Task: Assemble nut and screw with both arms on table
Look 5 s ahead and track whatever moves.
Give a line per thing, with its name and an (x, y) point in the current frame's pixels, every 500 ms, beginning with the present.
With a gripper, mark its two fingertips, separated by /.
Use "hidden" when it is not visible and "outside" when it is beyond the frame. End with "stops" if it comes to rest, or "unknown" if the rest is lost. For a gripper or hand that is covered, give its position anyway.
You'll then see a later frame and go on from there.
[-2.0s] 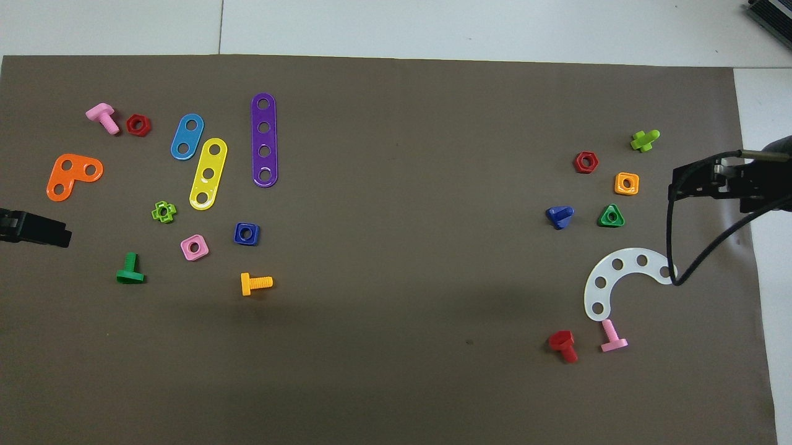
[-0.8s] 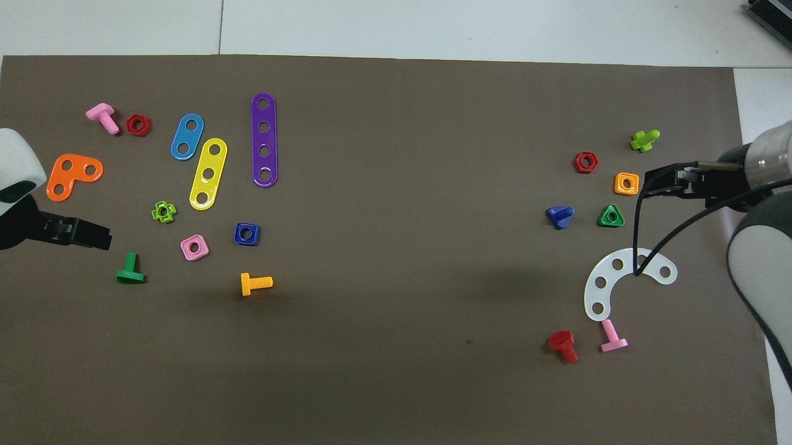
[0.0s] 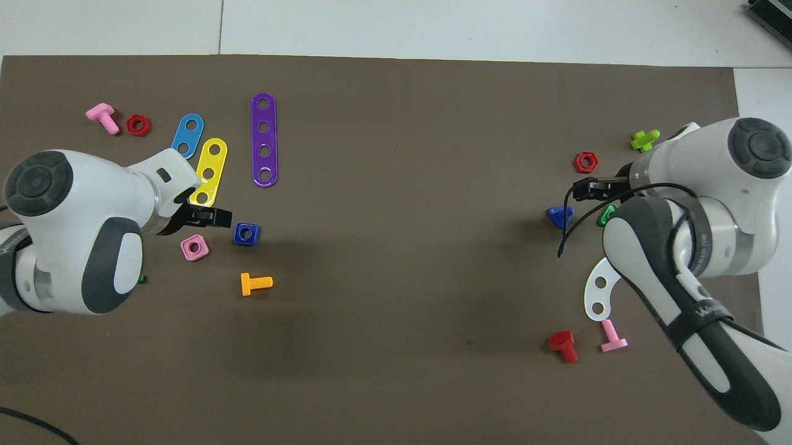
blue square nut: (246, 234) (246, 234) (246, 234) (246, 234) (244, 237) (234, 225) (231, 215) (270, 220) (302, 219) (355, 232) hidden
blue screw with triangular head: (559, 216) (559, 216) (559, 216) (559, 216) (559, 216) (491, 226) hidden hidden (400, 257) stops
robot's left gripper: (222, 217)/(176, 213) (246, 223)/(207, 219) (261, 223)/(224, 220) (257, 228)/(229, 226) (252, 231)/(231, 229) (245, 217)/(223, 216) (242, 208)/(219, 208) (279, 211)/(256, 215) (310, 207)/(288, 215) (377, 223)/(356, 233) (404, 236)/(384, 246)
robot's right gripper: (621, 198)/(579, 196) (582, 207)/(547, 208) (576, 212)/(550, 213) (572, 211)/(556, 211) (567, 212)/(558, 212) (495, 214)/(485, 213) (431, 241)/(422, 240) (409, 252)/(400, 250) (430, 245)/(397, 238) (523, 208)/(477, 193) (648, 192)/(594, 178)

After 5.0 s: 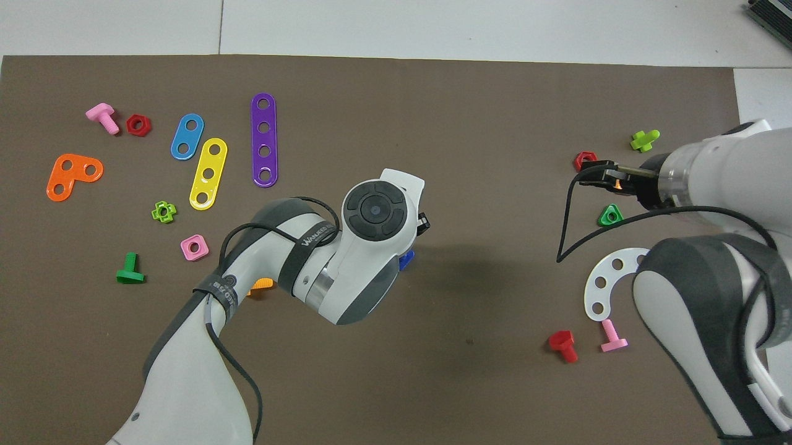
robot's left gripper: (403, 234)/(383, 244) (409, 241)/(390, 252) (409, 239)/(389, 250) (415, 251)/(395, 262) (417, 256)/(397, 267) (412, 263)/(393, 273) (416, 255)/(396, 266) (413, 246)/(393, 257) (407, 247)/(388, 258) (407, 256)/(389, 267) (400, 207)/(360, 231)
robot's right gripper: (640, 194)/(586, 179) (726, 179)/(663, 165) (740, 181)/(673, 170) (735, 191)/(669, 181) stops

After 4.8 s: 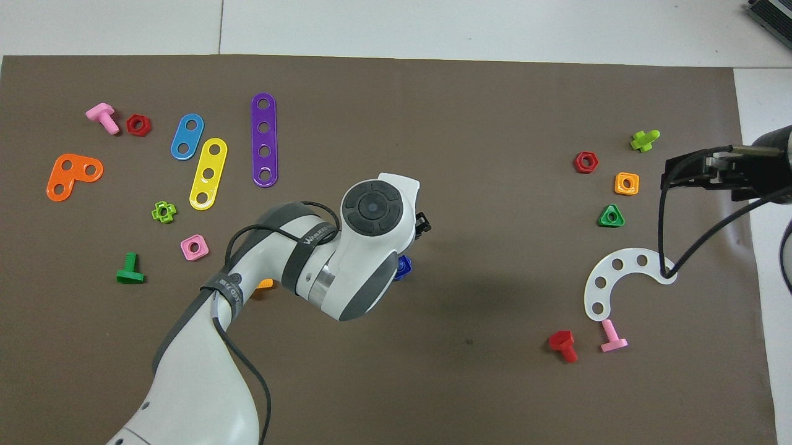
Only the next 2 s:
robot's left gripper: (412, 236)/(378, 256) (338, 173)/(293, 196) (197, 178)/(146, 188) (107, 193)/(50, 199) (75, 204)/(8, 210)

